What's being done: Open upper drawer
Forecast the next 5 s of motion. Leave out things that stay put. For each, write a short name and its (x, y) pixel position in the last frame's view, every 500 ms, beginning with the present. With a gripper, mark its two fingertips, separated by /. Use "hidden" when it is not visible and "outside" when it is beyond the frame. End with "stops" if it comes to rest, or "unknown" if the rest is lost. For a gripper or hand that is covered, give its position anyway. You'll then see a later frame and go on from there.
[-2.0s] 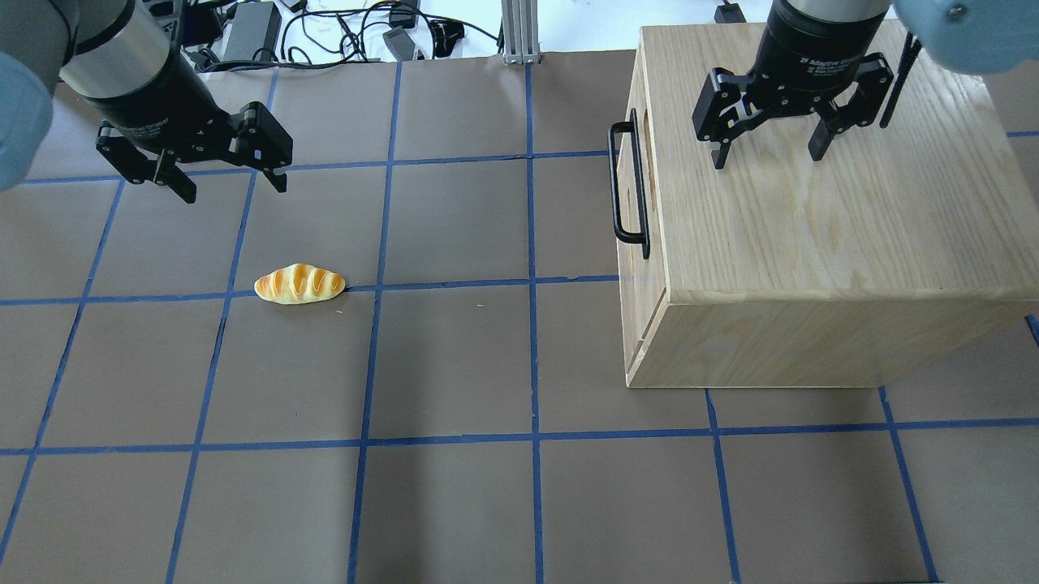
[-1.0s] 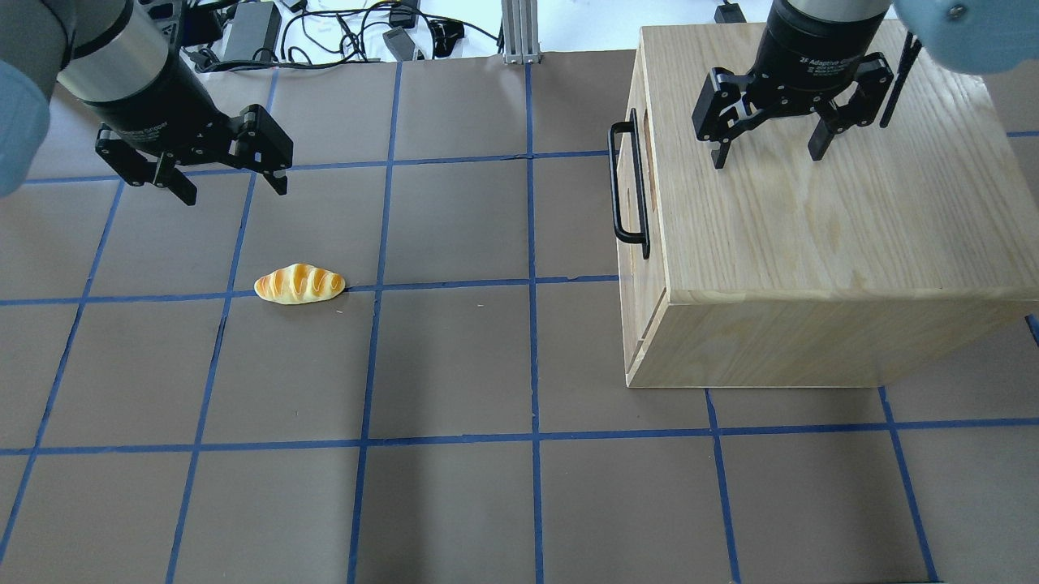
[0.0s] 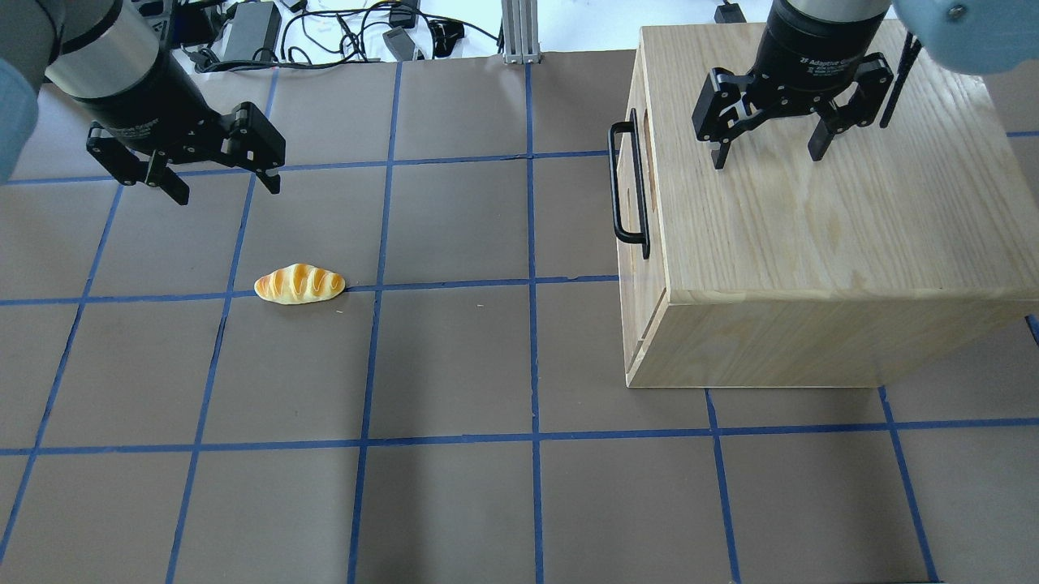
robot's left gripper: (186, 196)/(273, 186) (208, 192)/(292, 183) (280, 180)/(362, 169) (364, 185)/(443, 164) (470, 191)/(543, 161) (516, 201)/(586, 172) (536, 199)/(605, 173) (548, 201)/(616, 177) stops

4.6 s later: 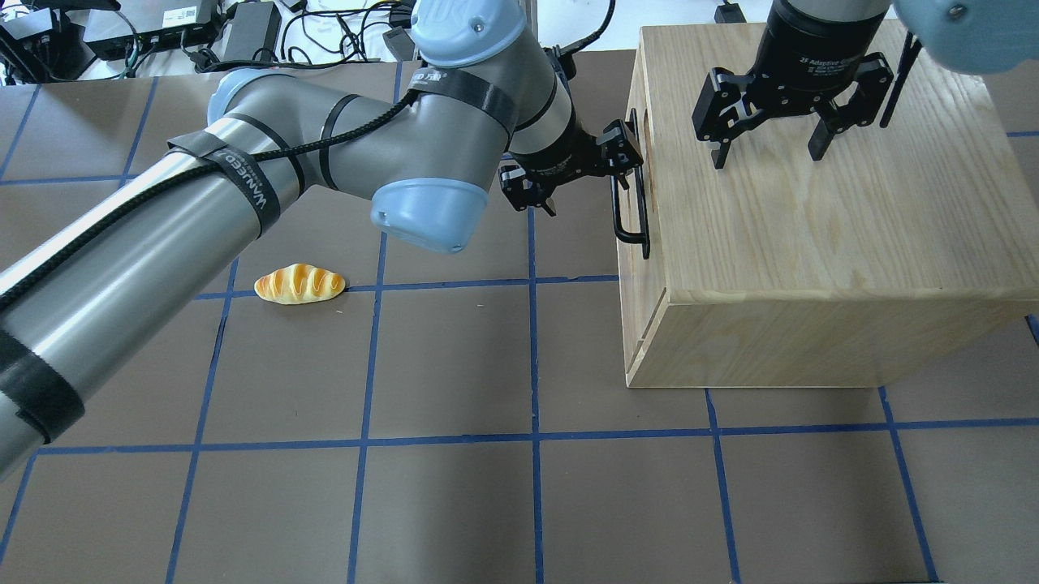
wooden drawer with black handle: (643, 191) (641, 191) (638, 191) (635, 191) (632, 191) (626, 191) (620, 191) (617, 191) (614, 191) stops
robot's left gripper: (551, 207)/(617, 184) (546, 203)/(613, 180) (537, 198)/(603, 177) (532, 193)/(599, 172) (526, 191)/(592, 170) (513, 188)/(579, 168) (500, 188)/(565, 167) (497, 186)/(562, 164) (490, 182)/(555, 161) (485, 178)/(550, 158) (479, 175)/(543, 156)

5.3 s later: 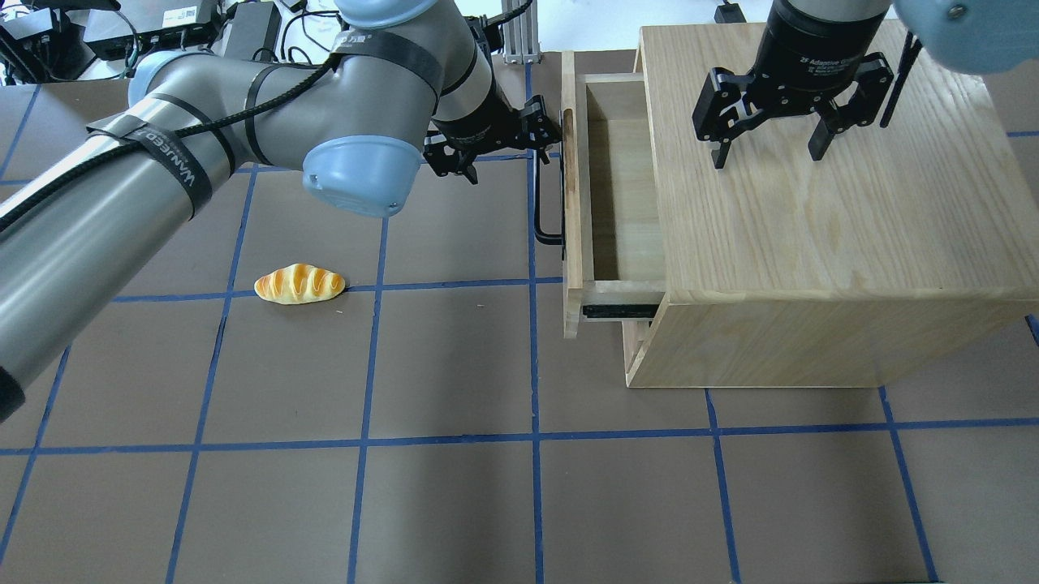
robot's left gripper: (474, 174)/(539, 156) (469, 171)/(534, 155) (459, 170)/(525, 154) (455, 168)/(521, 153) (450, 166)/(515, 153) (440, 166)/(505, 152) (438, 164)/(504, 150) (426, 144)/(498, 127) (348, 109)/(425, 94) (235, 96)/(318, 83) (170, 139)/(257, 128)

